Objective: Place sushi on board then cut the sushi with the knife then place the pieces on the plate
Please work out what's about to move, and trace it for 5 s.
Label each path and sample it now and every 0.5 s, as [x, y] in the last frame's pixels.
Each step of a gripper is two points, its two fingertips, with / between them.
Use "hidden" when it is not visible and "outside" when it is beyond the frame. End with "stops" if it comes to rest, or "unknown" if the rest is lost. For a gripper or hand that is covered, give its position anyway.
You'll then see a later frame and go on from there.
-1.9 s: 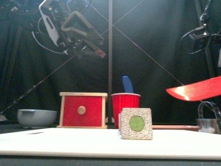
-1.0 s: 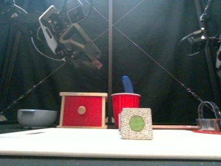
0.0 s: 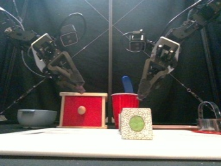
sushi piece with red centre: [127, 122] [127, 122] [128, 120] [138, 106] [152, 97] [156, 109] [159, 120] [160, 122] stops
robot's left gripper: [78, 85]/[77, 75] [74, 89]/[71, 79] [73, 90]/[70, 81] [73, 90]/[70, 80] [72, 90]/[70, 81] [72, 91]/[69, 81] [72, 91]/[69, 82] [72, 91]/[69, 82] [70, 92]/[67, 83] stops
robot's right gripper: [143, 81]/[142, 90] [129, 95]/[129, 102] [130, 110]/[130, 113] [137, 87]/[136, 91] [155, 94]/[156, 96] [159, 116]/[162, 117] [153, 91]/[154, 96] [138, 86]/[135, 94] [133, 100]/[131, 106] [134, 108]/[133, 111] [160, 90]/[160, 94]

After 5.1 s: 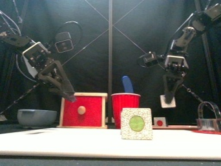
sushi piece with green centre: [168, 101] [176, 121] [179, 122] stops
sushi piece with red centre: hidden hidden hidden hidden hidden hidden [159, 100] [173, 112] hidden hidden hidden
robot's right gripper: [166, 94]/[167, 97] [174, 114]/[177, 115] [166, 100]/[170, 104] [144, 74]/[142, 86] [136, 86]/[134, 99] [134, 104]/[133, 111] [158, 88]/[159, 93] [174, 106]/[177, 108] [172, 117]/[178, 118] [159, 97]/[164, 101] [153, 63]/[149, 79]

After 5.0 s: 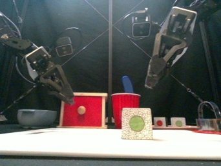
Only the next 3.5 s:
sushi piece with green centre: [137, 124] [137, 124] [137, 124] [158, 97] [181, 102] [193, 115] [191, 119] [191, 122]
robot's right gripper: [153, 63]/[149, 79] [142, 80]/[138, 97] [133, 97]/[130, 109] [152, 85]/[150, 91] [176, 96]/[179, 99] [187, 111]/[191, 112] [185, 115]/[189, 115] [182, 113]/[189, 115]

